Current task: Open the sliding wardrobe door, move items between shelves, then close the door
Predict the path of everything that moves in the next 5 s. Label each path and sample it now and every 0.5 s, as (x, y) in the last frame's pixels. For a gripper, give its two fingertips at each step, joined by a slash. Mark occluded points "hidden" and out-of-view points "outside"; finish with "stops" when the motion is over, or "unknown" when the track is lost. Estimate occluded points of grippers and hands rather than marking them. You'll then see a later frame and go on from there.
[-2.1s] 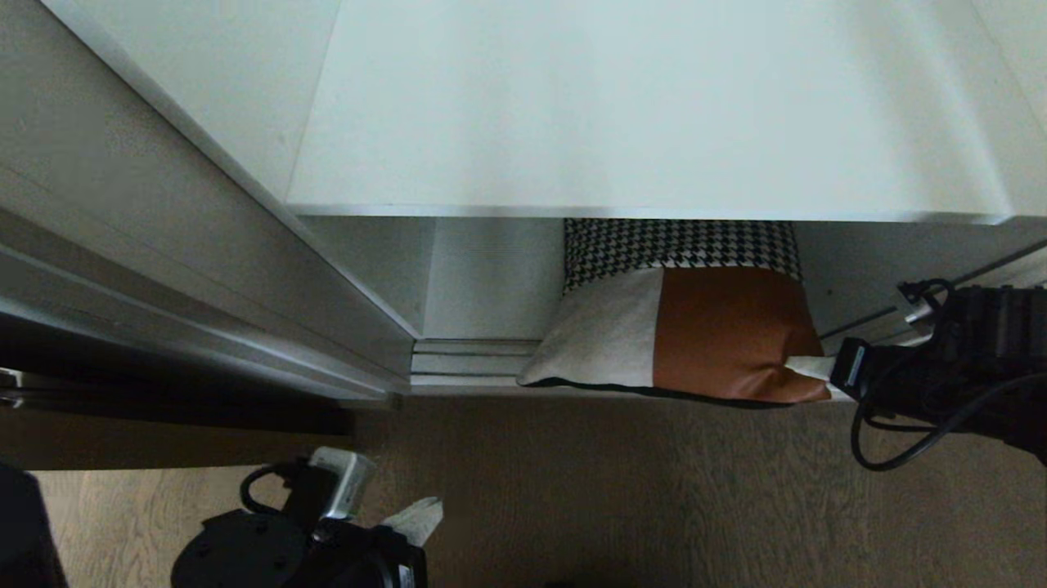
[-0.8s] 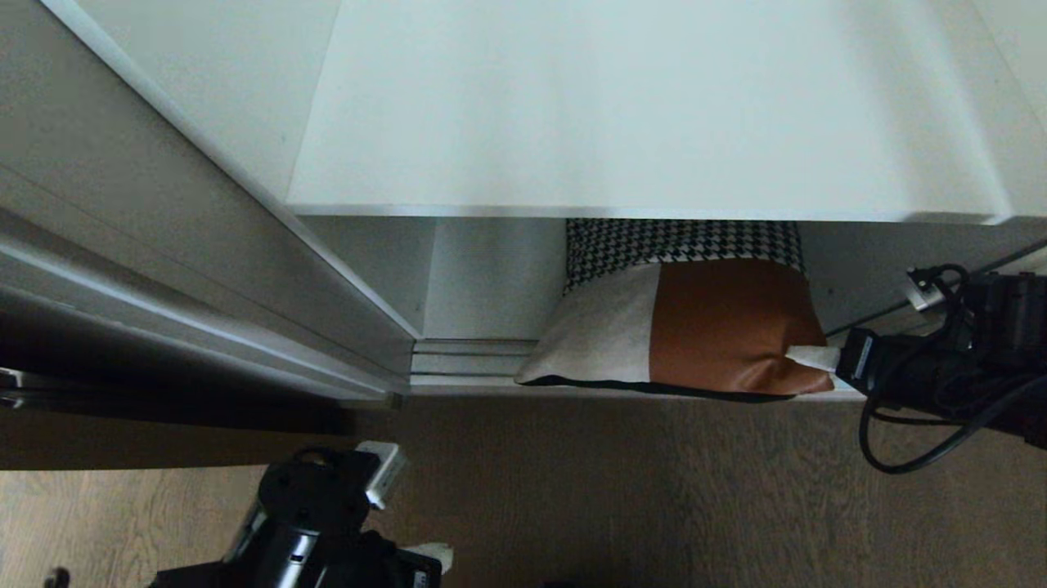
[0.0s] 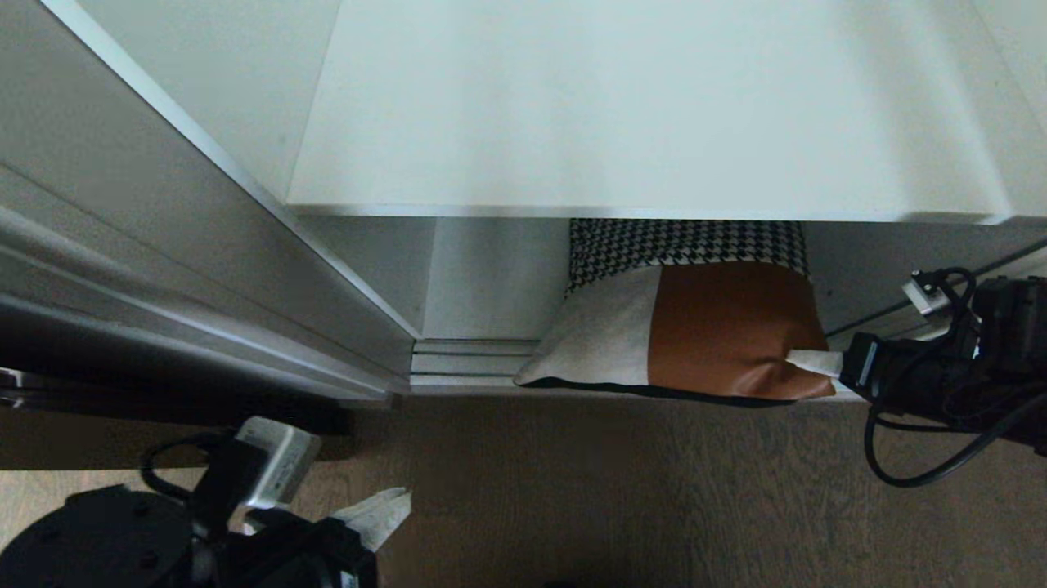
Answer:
brown, beige and houndstooth cushion: (685, 307) (687, 309) (690, 315) (702, 319) (718, 321) (726, 330) (726, 337) (723, 345) (743, 353) (763, 374) (782, 392)
robot's left gripper: (402, 496)/(403, 496) (261, 501)/(263, 501) (125, 489)/(128, 489) (12, 524)/(14, 524) (96, 527)/(98, 528) (154, 540)/(156, 540) (218, 557)/(226, 563) (252, 573)/outside (285, 535)/outside (309, 544)/outside (346, 545)/outside
robot's right gripper: (789, 352)/(791, 354) (790, 351)/(792, 353) (790, 364)/(792, 365) (802, 361)/(804, 362) (826, 322)/(827, 324) (864, 274)/(865, 277) (870, 266)/(870, 268) (878, 275)/(878, 277) (923, 263)/(922, 265) (962, 276)/(959, 279) (994, 313)/(989, 315)

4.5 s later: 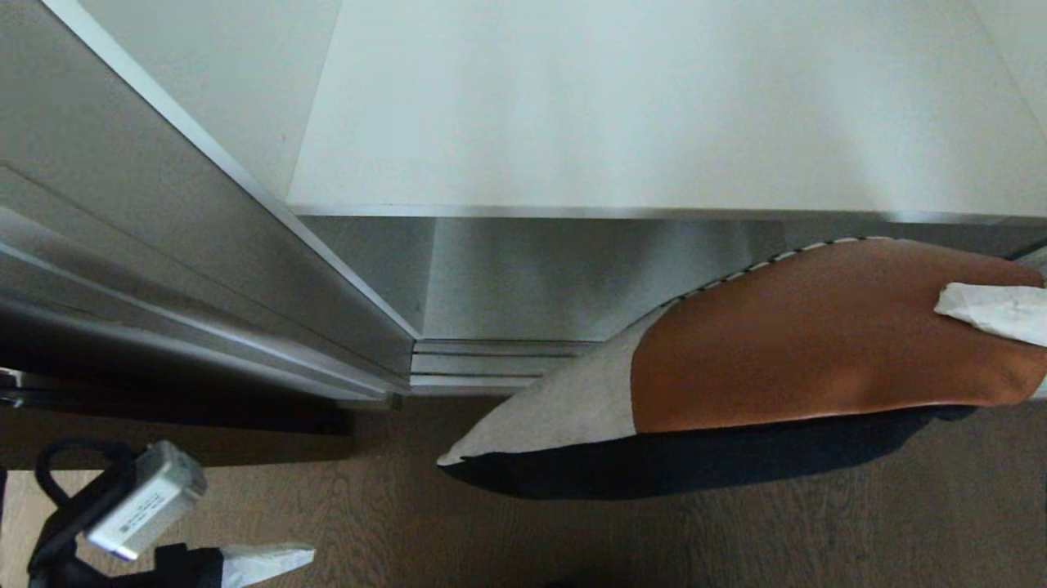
brown, beige and houndstooth cushion: (764, 376) (783, 394) (802, 412) (824, 453) (842, 487) (839, 487) (830, 492) (826, 484) (820, 460) (815, 438) (817, 438)
robot's left gripper: (312, 545)/outside (348, 546)/outside (384, 517)/outside (399, 483)/outside (425, 463)/(455, 583) (440, 448)/(471, 574) (411, 426)/(445, 564) (421, 490)/outside (437, 541)/outside (451, 536)/outside (461, 481)/outside
robot's right gripper: (964, 278)/(961, 281) (996, 315)/(991, 317) outside outside outside outside outside outside outside outside outside

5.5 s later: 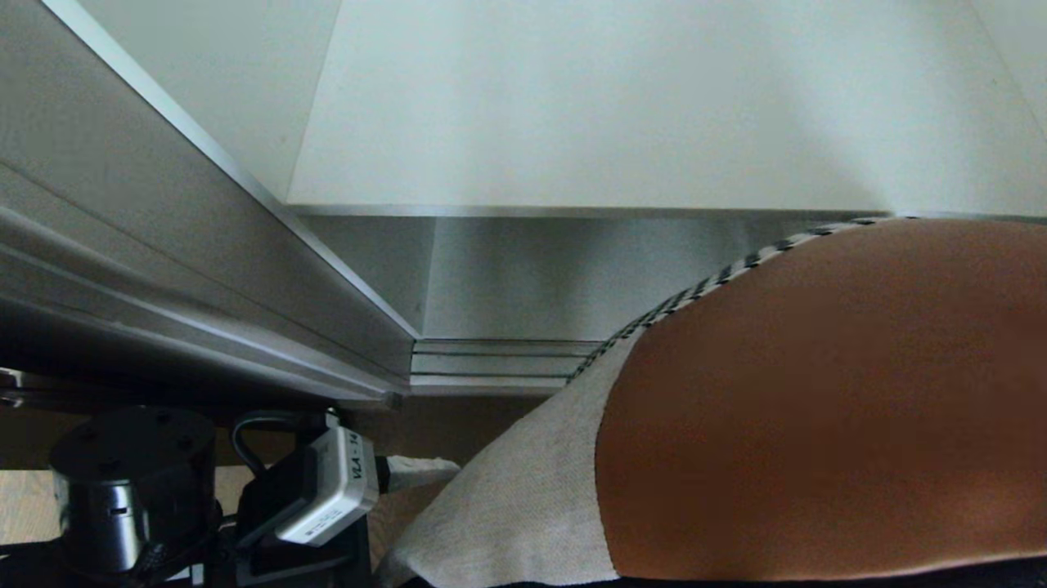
brown, beige and houndstooth cushion: (810, 438) (806, 435) (801, 436) (785, 451) (755, 478) (728, 492) (719, 483) stops
robot's left gripper: (454, 468)/outside (452, 463)/outside (456, 512)/(471, 571) (460, 511)/(464, 523) (454, 478)/(458, 489) (441, 440)/(446, 449) (435, 402)/(440, 409) (433, 387)/(438, 394) stops

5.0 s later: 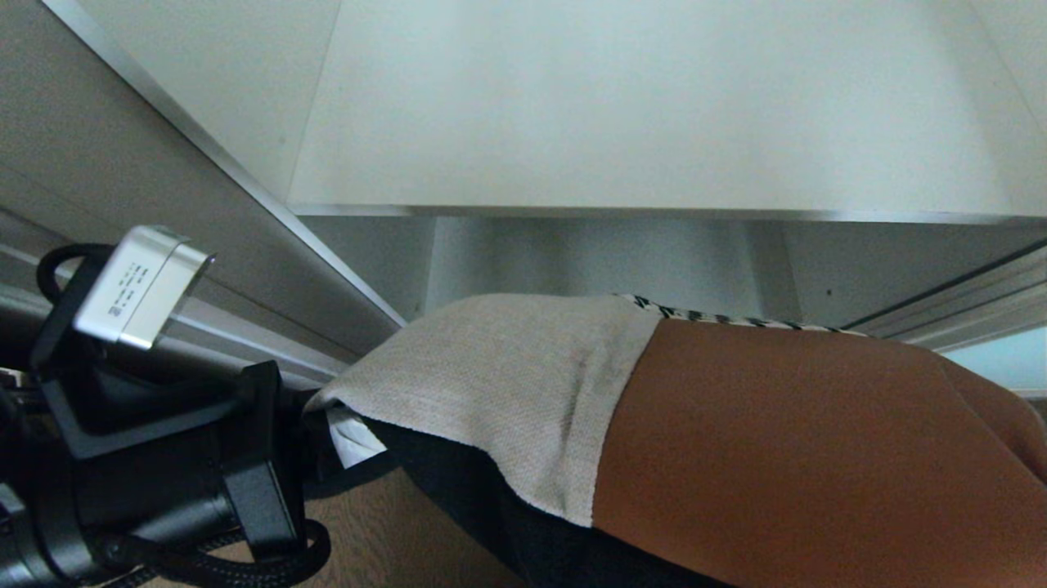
brown, beige and houndstooth cushion: (717, 479) (712, 479) (707, 479) (707, 479) (707, 479) (707, 479) (708, 478) (707, 480) (704, 485) (701, 491) (700, 493)
robot's left gripper: (433, 385)/(438, 392) (432, 388)/(437, 395) (429, 377)/(434, 384) (427, 375)/(432, 383) (427, 377)/(432, 384) (427, 377)/(432, 385) (426, 378)/(431, 385) (428, 383)/(434, 390) (425, 396)/(430, 404) (415, 385)/(420, 394) (411, 397)/(414, 406)

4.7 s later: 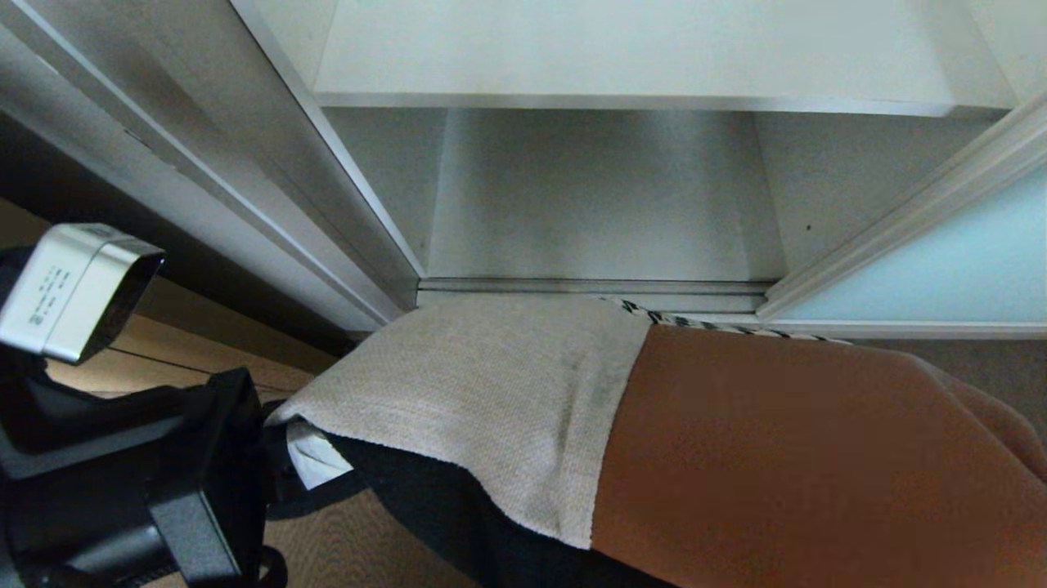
robot's left gripper: (413, 394)/(417, 403) (410, 397)/(413, 406) (406, 391)/(409, 401) (403, 384)/(406, 394) (402, 383)/(405, 393) (401, 385)/(404, 396) (398, 383)/(401, 394) (397, 381)/(400, 391) (396, 390)/(399, 400) stops

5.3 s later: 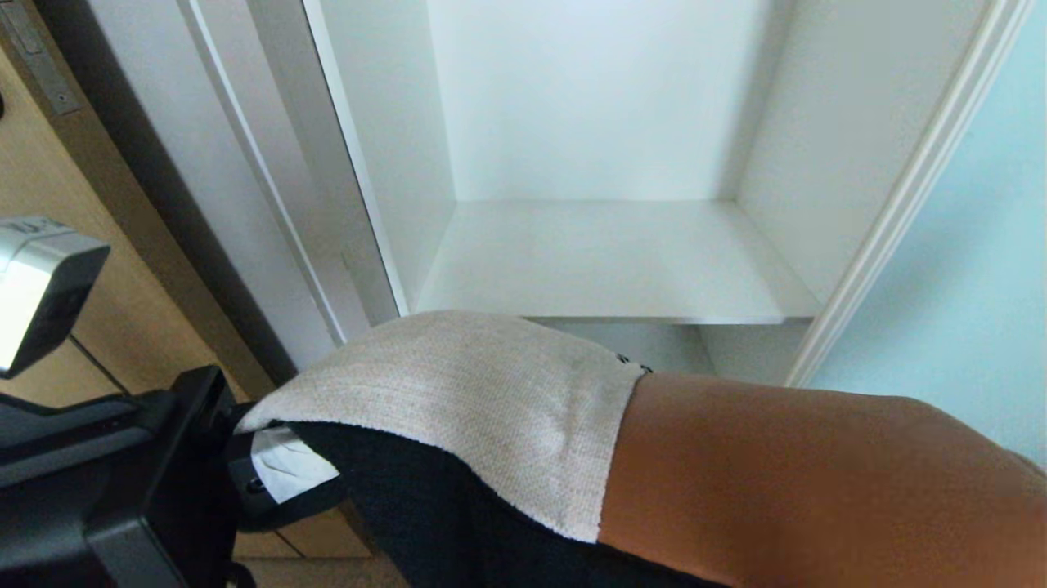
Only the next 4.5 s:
brown, beige and houndstooth cushion: (692, 511) (695, 509) (688, 463) (660, 346) (631, 272) (607, 224) (599, 230) (605, 238) (613, 214) (618, 201)
robot's left gripper: (395, 390)/(398, 401) (397, 394)/(400, 405) (393, 335)/(396, 344) (437, 245)/(443, 248) (450, 189)/(457, 189) (442, 164)/(448, 164) (463, 181)/(470, 181) (483, 189)/(489, 189) (476, 149)/(482, 149) (483, 175)/(489, 175)
robot's right gripper: outside outside outside (907, 250)/(905, 252) (823, 164)/(823, 167) (769, 144)/(771, 147) (748, 153)/(750, 155) (741, 177)/(743, 178) (765, 122)/(767, 123) (754, 163)/(756, 164)

